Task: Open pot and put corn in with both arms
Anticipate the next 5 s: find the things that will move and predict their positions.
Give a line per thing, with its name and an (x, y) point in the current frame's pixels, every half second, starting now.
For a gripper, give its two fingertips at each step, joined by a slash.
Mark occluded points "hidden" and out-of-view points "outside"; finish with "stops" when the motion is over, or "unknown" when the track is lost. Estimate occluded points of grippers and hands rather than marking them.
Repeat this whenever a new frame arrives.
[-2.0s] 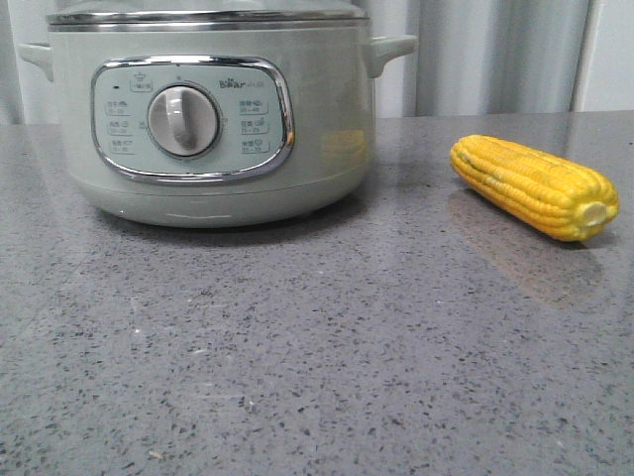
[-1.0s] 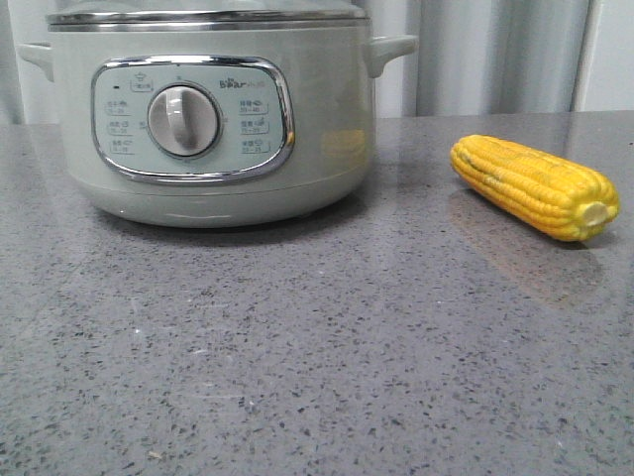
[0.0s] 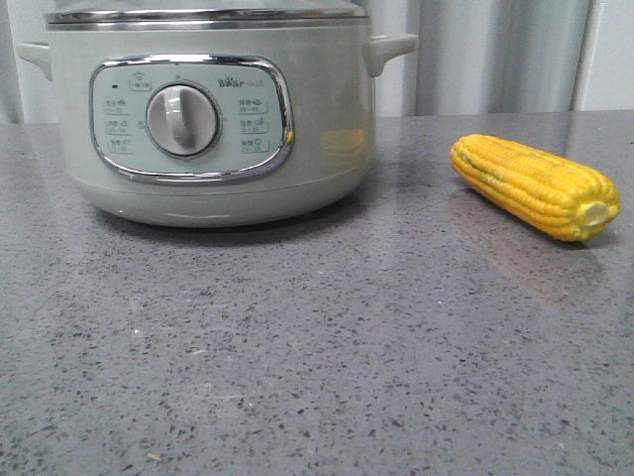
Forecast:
glass pot lid with steel rim: (208, 10) (208, 10) (208, 10) hidden hidden hidden hidden hidden hidden (2, 196) (2, 198)

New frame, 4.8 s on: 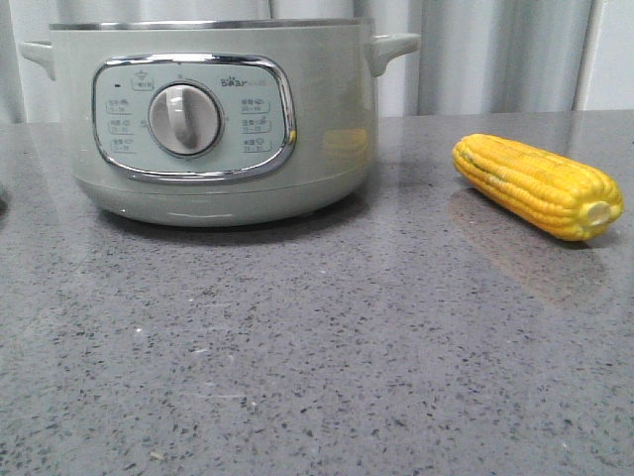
yellow corn cob: (536, 186) (536, 186) (541, 184) (422, 111) (304, 37) hidden hidden hidden hidden hidden hidden
right gripper: outside (543, 81)/(630, 55) (507, 203)/(573, 184) (418, 118)/(430, 104) (329, 33)/(288, 24) outside outside outside outside outside outside

